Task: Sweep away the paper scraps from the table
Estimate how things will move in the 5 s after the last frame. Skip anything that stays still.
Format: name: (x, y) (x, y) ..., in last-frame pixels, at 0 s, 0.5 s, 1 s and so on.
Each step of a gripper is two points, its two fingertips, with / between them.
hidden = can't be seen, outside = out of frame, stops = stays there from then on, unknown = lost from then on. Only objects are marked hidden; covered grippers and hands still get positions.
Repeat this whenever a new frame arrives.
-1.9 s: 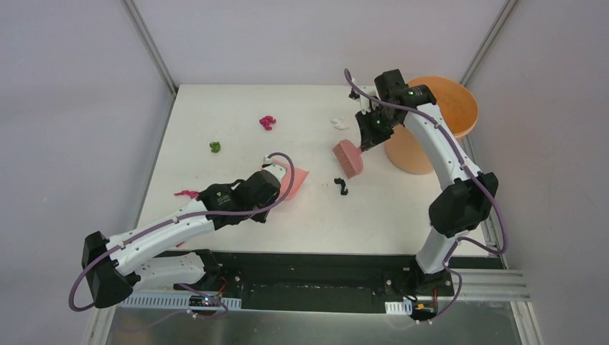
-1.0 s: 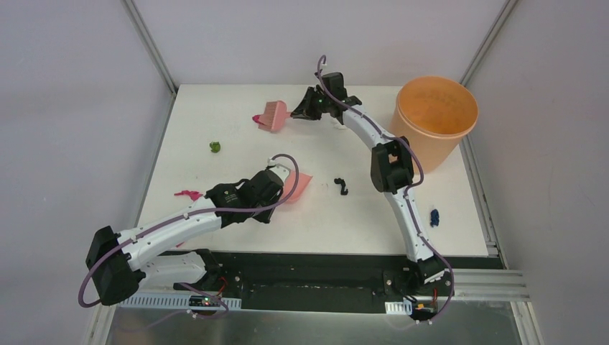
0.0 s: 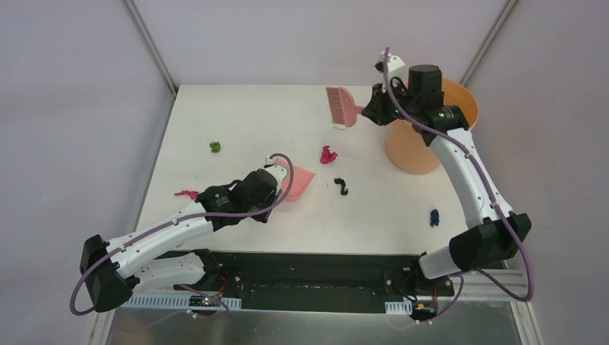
pink hand brush: (344, 107) (342, 112) (343, 143) (339, 110) (275, 119) (233, 136) (230, 145) (276, 157) (319, 142) (352, 134) (375, 132)
pink dustpan: (291, 182) (294, 186) (296, 187) (260, 161) (193, 150) (174, 147) (185, 145) (196, 144) (238, 151) (279, 170) (296, 192)
green paper scrap: (215, 147) (215, 147) (215, 147) (215, 147) (215, 147) hidden hidden (264, 161) (307, 166) (319, 168) (319, 168)
white paper scrap: (340, 123) (340, 123) (348, 152) (360, 162) (363, 162) hidden hidden (363, 162) stops
robot's left gripper: (265, 206)/(270, 209) (266, 209)/(271, 213) (268, 209)/(273, 212) (248, 193)/(255, 196) (191, 188)/(199, 187) (188, 187)/(195, 185) (193, 184)/(200, 183) (200, 184)/(208, 184) (227, 184)/(234, 185) (265, 188)/(271, 191) (272, 202)/(277, 206)
robot's right gripper: (363, 112)/(364, 112) (353, 113)/(353, 112) (356, 144)/(356, 142) (363, 112)/(364, 112) (282, 123)/(283, 123) (246, 135)/(247, 135) (246, 142)/(247, 143) (293, 152)/(294, 152) (347, 142)/(348, 142) (379, 136)/(380, 135) (384, 134)/(385, 134)

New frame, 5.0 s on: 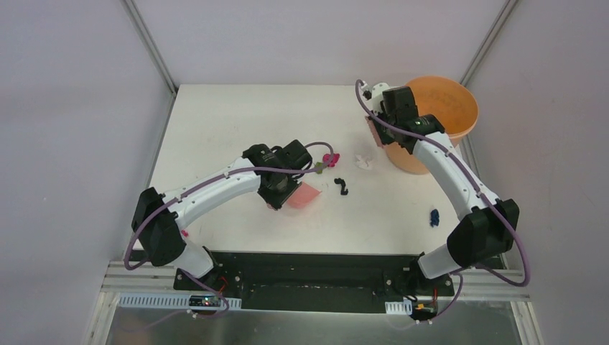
pink hand brush: (377, 132) (337, 132) (327, 165) (349, 138) (373, 139) (338, 150) (326, 162) (349, 146) (342, 158) (328, 174) (336, 157)
pink dustpan: (297, 193) (303, 195) (310, 194) (313, 187) (306, 196) (307, 194) (310, 194) (304, 201) (303, 203) (313, 200) (318, 201)
magenta paper ball: (330, 159) (330, 159) (322, 183) (330, 169) (331, 169) (331, 169) (308, 190) (296, 202) hidden hidden hidden
white paper scrap: (363, 162) (363, 162) (363, 162) (363, 162) (363, 162) (349, 168) (324, 179) (320, 183) (320, 185) (318, 190) (328, 191)
robot's left gripper: (272, 203)/(277, 207) (277, 205)/(282, 210) (283, 205)/(287, 209) (282, 200)/(286, 205) (277, 205)/(281, 210) (280, 206)/(284, 210) (280, 208)/(284, 212) (276, 210)/(281, 214) (274, 214)/(278, 218) (282, 214)/(286, 219) (285, 215)/(289, 219)
robot's right gripper: (383, 133)/(384, 133) (343, 132)/(344, 132) (328, 157)/(329, 157) (359, 138)/(360, 137) (375, 136)/(376, 135) (343, 147)/(344, 146) (329, 165)/(330, 164) (362, 139)/(363, 139) (348, 154)/(348, 154) (336, 166)/(336, 165) (356, 155)/(357, 155)

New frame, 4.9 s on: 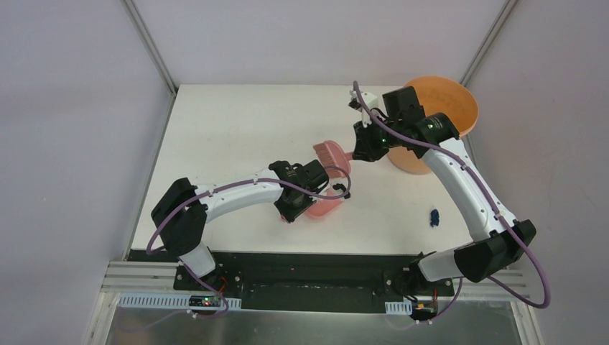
pink hand brush: (334, 158) (352, 153) (365, 157) (350, 175) (339, 181) (349, 168) (363, 167) (379, 181) (371, 185) (368, 179) (368, 178)
pink dustpan: (318, 202) (319, 196) (312, 215) (320, 219) (330, 214) (333, 206) (334, 195) (331, 175) (363, 132) (394, 96) (401, 80)
robot's left gripper: (286, 215)/(290, 220) (283, 215)/(288, 220) (274, 235)/(278, 240) (288, 232)/(292, 237) (296, 230)/(300, 235) (301, 224)/(305, 229) (301, 222)/(305, 227) (295, 204)/(299, 209) (325, 165)/(330, 170) (356, 129)/(361, 134) (366, 108)/(372, 112)
robot's right gripper: (355, 156)/(355, 155) (369, 150)/(370, 149) (378, 152)/(379, 151) (357, 169)/(358, 168) (357, 175)/(358, 175) (365, 167)/(365, 166) (391, 161)/(392, 161) (398, 191)/(399, 191) (391, 197)/(392, 197) (390, 192)/(390, 192) (388, 193)/(389, 193)

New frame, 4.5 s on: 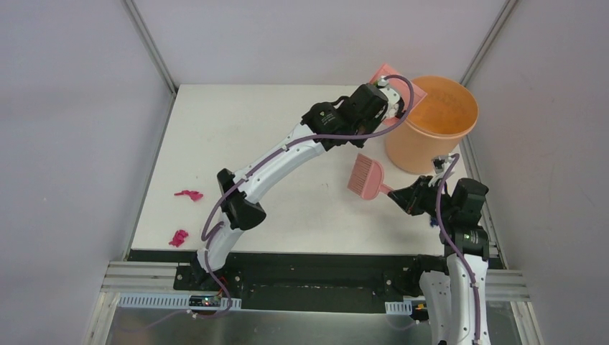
pink hand brush: (368, 178) (367, 178) (367, 178) (366, 178) (366, 179) (366, 179) (366, 179) (367, 177) (368, 177) (365, 174) (334, 154)
pink dustpan: (396, 93) (402, 79) (408, 64) (413, 67) (418, 82) (422, 86) (423, 81) (407, 54) (345, 115) (292, 135) (264, 128)
magenta paper ball: hidden hidden (392, 65) hidden hidden hidden (425, 128) (425, 128) (425, 128) (425, 128) hidden
robot's left gripper: (357, 129)/(362, 134) (367, 107)/(373, 110) (373, 93)/(378, 97) (376, 89)/(379, 94) (378, 87)/(379, 92) (381, 85)/(381, 90) (383, 86)/(384, 91) (365, 69)/(370, 74) (312, 142)/(317, 147) (254, 170)/(260, 173) (251, 166)/(257, 168)
robot's right gripper: (389, 193)/(390, 192) (388, 193)/(389, 193) (389, 192)/(389, 192) (388, 192)/(389, 192) (389, 192)/(389, 192) (389, 192)/(390, 192) (389, 192)/(390, 192) (390, 192)/(390, 192) (390, 192)/(391, 192) (389, 192)/(390, 191) (362, 154)/(362, 154)

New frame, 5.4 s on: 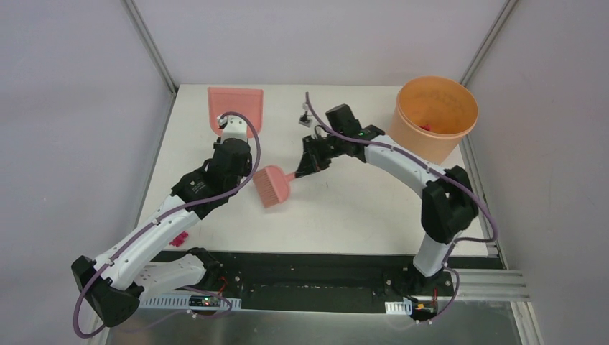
pink hand brush: (274, 185) (212, 199) (197, 217) (204, 220) (267, 192) (222, 191) (191, 182) (202, 182) (231, 180) (243, 185) (229, 205)
pink dustpan: (235, 113) (205, 108) (203, 107) (203, 107) (204, 106) (204, 106) (204, 107) (210, 108) (212, 108) (217, 108) (227, 110)
short magenta paper scrap: (179, 238) (179, 238) (179, 238) hidden (264, 206) (273, 199) stops
robot's left gripper: (233, 154)/(240, 155) (216, 150)/(223, 149) (213, 150)/(220, 149) (214, 149)/(221, 148) (213, 148)/(221, 148) (214, 148)/(221, 147) (213, 148)/(220, 148) (216, 149)/(223, 148) (218, 148)/(225, 148) (222, 149)/(229, 149) (229, 150)/(236, 150)
robot's right gripper: (295, 176)/(296, 176) (224, 188)/(224, 188) (200, 203)/(201, 203) (218, 208)/(218, 208) (284, 183)/(285, 183) (240, 176)/(241, 176) (215, 179)/(216, 180) (225, 175)/(225, 175) (281, 167)/(282, 167) (266, 172)/(267, 173) (243, 196)/(244, 196)

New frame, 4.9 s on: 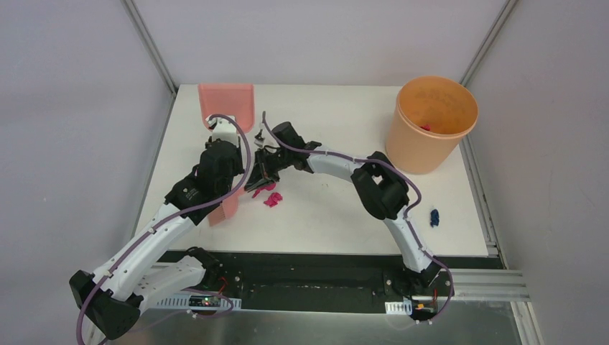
pink hand brush: (226, 204) (255, 212) (332, 178) (338, 148) (335, 149) (361, 167) (380, 165) stops
pink dustpan: (226, 110) (229, 110) (241, 114) (254, 119) (273, 130) (322, 168) (324, 206) (327, 217) (328, 216) (329, 214) (331, 211)
long magenta paper scrap: (265, 188) (265, 186) (326, 159) (326, 160) (326, 160) (351, 177) stops
short magenta paper scrap: (273, 199) (271, 198) hidden (333, 168) (333, 168) (357, 182) stops
robot's left gripper: (229, 150)/(236, 150) (230, 150)/(237, 150) (237, 153)/(244, 154) (246, 157)/(252, 158) (258, 166)/(264, 168) (290, 193)/(295, 198) (291, 226)/(295, 231) (294, 232)/(299, 238) stops
robot's right gripper: (246, 190)/(246, 190) (273, 203)/(273, 203) (349, 173)/(350, 173) (359, 148)/(360, 148) (352, 146)/(352, 146) (376, 166)/(377, 166) (397, 174)/(398, 174) stops

